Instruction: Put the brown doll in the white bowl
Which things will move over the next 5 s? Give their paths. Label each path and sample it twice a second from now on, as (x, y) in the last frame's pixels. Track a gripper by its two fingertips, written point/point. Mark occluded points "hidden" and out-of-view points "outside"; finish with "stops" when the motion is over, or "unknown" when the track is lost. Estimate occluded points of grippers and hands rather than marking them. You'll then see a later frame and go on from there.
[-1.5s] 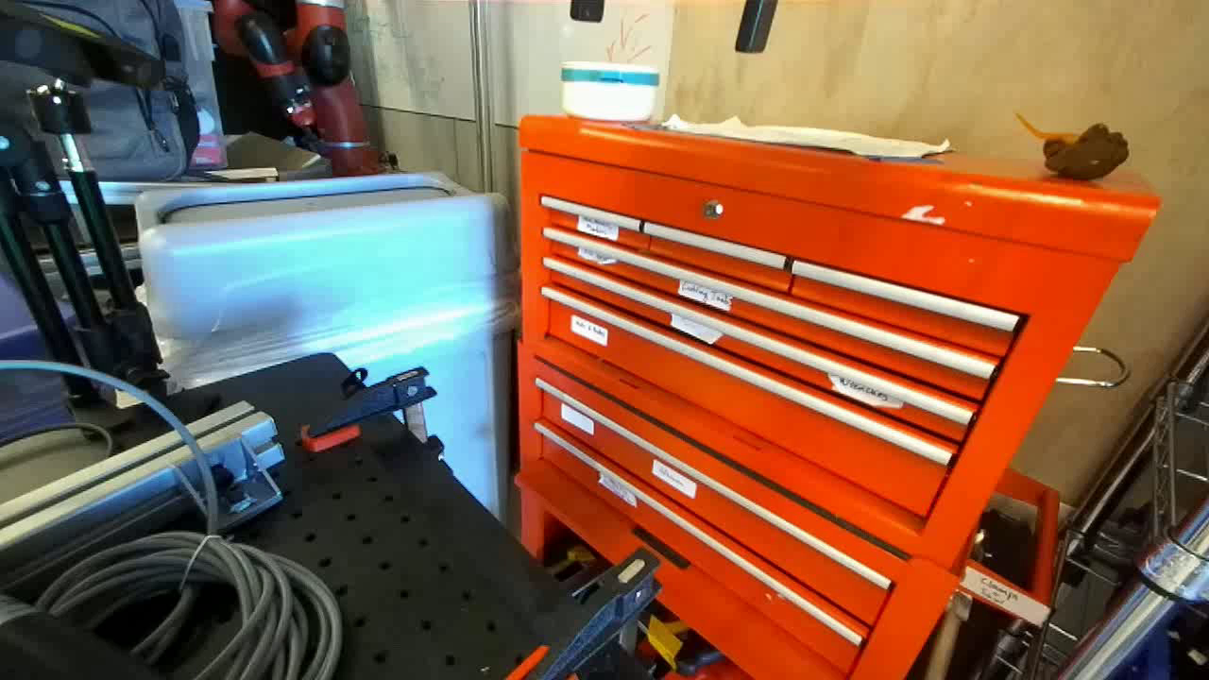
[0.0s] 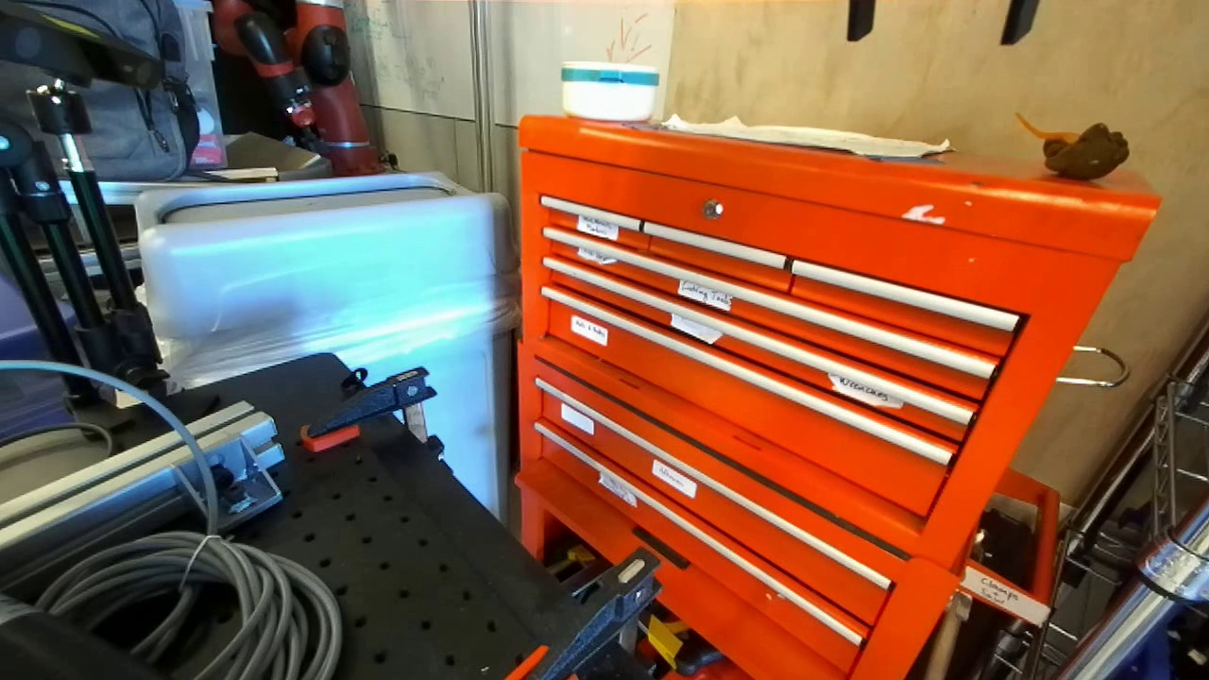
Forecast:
brown doll: (1084, 153) (1084, 153) (1084, 153) (1083, 151) (1069, 125) (1014, 54) hidden hidden hidden (593, 62) hidden
black robot gripper: (858, 38)/(1013, 42) (916, 75)/(1072, 75) (974, 113)/(1132, 109) (1028, 146)/(1184, 139) (1038, 131)/(1118, 127) outside outside outside outside (584, 70)/(601, 72) (580, 69)/(610, 72)

